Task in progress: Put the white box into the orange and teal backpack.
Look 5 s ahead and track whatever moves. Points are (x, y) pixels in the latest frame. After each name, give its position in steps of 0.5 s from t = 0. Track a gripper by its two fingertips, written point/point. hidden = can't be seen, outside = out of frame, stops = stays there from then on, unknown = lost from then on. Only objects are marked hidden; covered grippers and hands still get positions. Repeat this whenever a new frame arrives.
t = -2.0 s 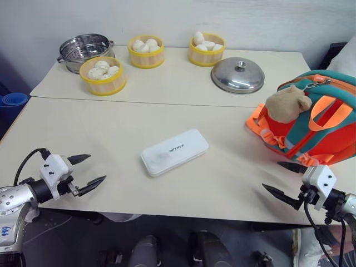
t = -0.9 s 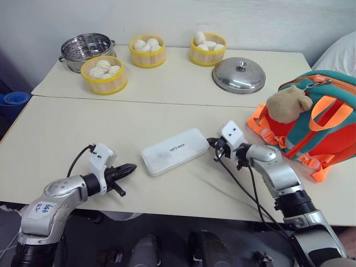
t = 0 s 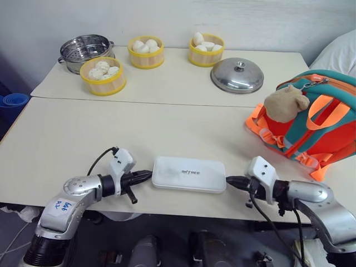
white box: (189, 174) (189, 174) (189, 174) (191, 169) (194, 161) (190, 167) (176, 176) (176, 176) (174, 176) (179, 172) (181, 171)
left gripper: (152, 174)/(151, 172) (142, 170)/(139, 172) (166, 167)/(161, 176) (183, 165)/(176, 176) (185, 167)/(182, 174) (181, 176)/(177, 181) (155, 195)/(149, 201) (132, 169)/(123, 177) (151, 168)/(145, 178) (168, 166)/(161, 177) (171, 175)/(167, 176)
right gripper: (226, 179)/(226, 177) (243, 182)/(244, 181) (225, 179)/(226, 177) (225, 176)/(226, 174) (229, 182)/(230, 181) (231, 184)/(232, 182) (231, 184)/(232, 182) (231, 180)/(232, 178) (218, 176)/(219, 174) (213, 178)/(214, 177) (232, 184)/(237, 182)

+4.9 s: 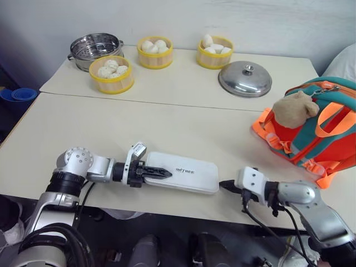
white box: (181, 172) (179, 167) (161, 156) (138, 143) (141, 125) (157, 111) (195, 120) hidden hidden hidden hidden
orange and teal backpack: (315, 119) (315, 119) (301, 122) (278, 127) (259, 135) (243, 140) (248, 141) (244, 138) (244, 135) (242, 134) (242, 137)
beige plush bear keychain: (288, 104) (288, 104) (264, 108) (225, 115) (216, 135) (214, 153) (214, 149) (209, 149) (208, 145) (210, 141) (172, 117)
left gripper: (172, 175)/(167, 177) (167, 177)/(164, 171) (150, 168)/(147, 161) (129, 155)/(126, 147) (131, 140)/(128, 132) (145, 129)/(142, 119) (183, 132)/(185, 122) (214, 130)/(216, 121) (187, 161)/(193, 133) (199, 161)/(202, 132) (168, 129)/(168, 116)
right gripper: (219, 184)/(220, 182) (284, 184)/(307, 180) (275, 165)/(300, 158) (219, 148)/(233, 142) (219, 158)/(229, 150) (230, 171)/(239, 160) (229, 172)/(239, 161) (222, 166)/(232, 155) (219, 158)/(230, 149) (216, 156)/(228, 147) (224, 158)/(234, 149)

